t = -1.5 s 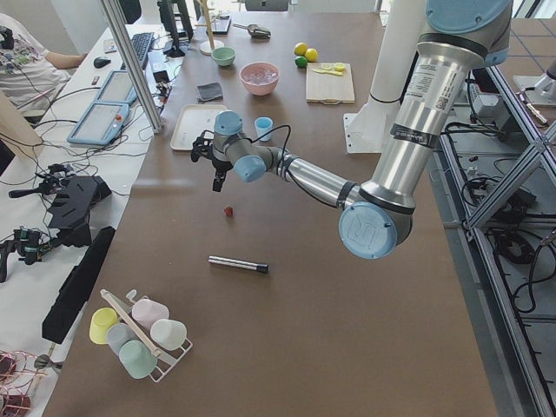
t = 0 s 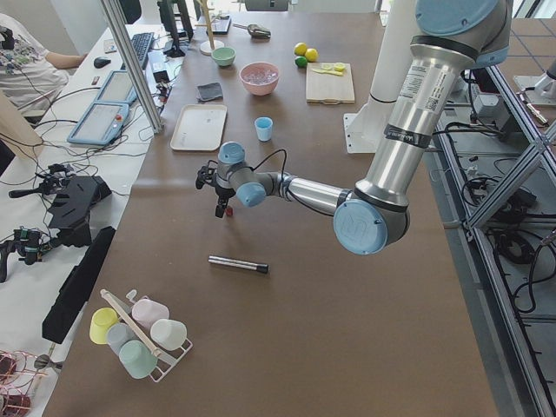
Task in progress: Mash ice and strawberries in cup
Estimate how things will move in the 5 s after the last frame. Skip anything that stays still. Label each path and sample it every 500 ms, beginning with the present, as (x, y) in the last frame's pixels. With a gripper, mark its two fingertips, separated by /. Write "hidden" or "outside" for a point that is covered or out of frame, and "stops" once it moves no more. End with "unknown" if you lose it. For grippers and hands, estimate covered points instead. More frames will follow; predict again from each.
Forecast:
robot's left gripper: (220, 217)/(226, 200) (224, 217)/(229, 203) (227, 213)/(229, 206) (225, 199)/(228, 193) (234, 157)/(237, 151) (254, 128)/(256, 123) (261, 116)/(262, 110) (258, 122)/(260, 116) (261, 122)/(262, 116) (255, 128)/(259, 113) (224, 160)/(226, 142)

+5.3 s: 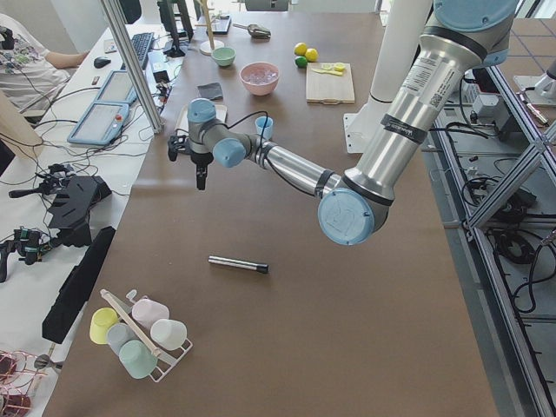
steel muddler with black tip: (238, 264) (238, 264) (238, 264) (238, 264) (238, 264) (238, 262) (238, 259) (229, 232) (233, 188) (241, 142) (246, 106)
robot's left gripper: (203, 189)/(205, 169) (190, 244)/(194, 223) (199, 269)/(205, 247) (212, 273)/(218, 251) (220, 273)/(226, 253) (222, 266)/(225, 256) (222, 262)/(224, 255) (211, 237)/(214, 231) (202, 174)/(204, 168) (219, 127)/(220, 122) (235, 98)/(237, 92)

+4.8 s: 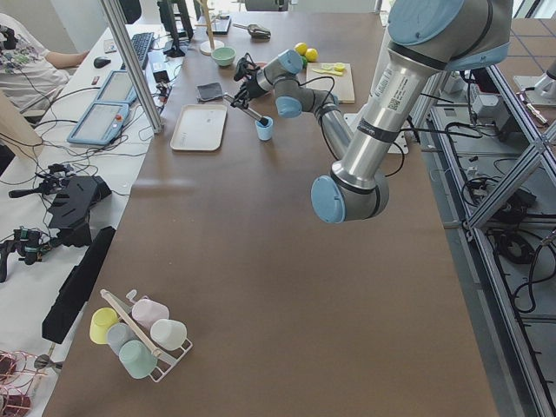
steel muddler with black tip: (246, 109) (245, 99) (246, 94) (247, 101) (248, 107) (248, 104) (248, 106) (249, 108) (244, 106) (234, 99) (222, 122)
robot's left gripper: (232, 107)/(233, 101) (236, 87)/(238, 82) (230, 92)/(232, 87) (230, 99)/(231, 94) (237, 104)/(239, 98) (236, 100)/(238, 95) (231, 96)/(233, 91) (236, 101)/(237, 96) (238, 105)/(240, 100) (227, 90)/(229, 85) (202, 108)/(205, 103)

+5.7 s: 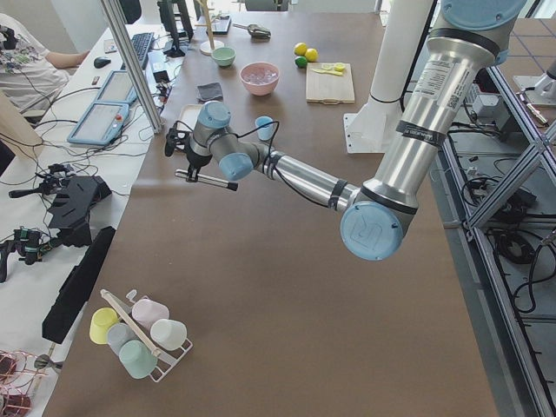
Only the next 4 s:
steel muddler with black tip: (207, 180) (217, 218) (227, 246) (237, 257) (246, 268) stops
robot's left gripper: (190, 180)/(191, 173) (196, 228)/(196, 221) (212, 251)/(214, 243) (225, 262)/(226, 254) (230, 268)/(232, 260) (216, 260)/(222, 236) (180, 235)/(185, 208) (184, 255)/(188, 224) (195, 261)/(197, 229)

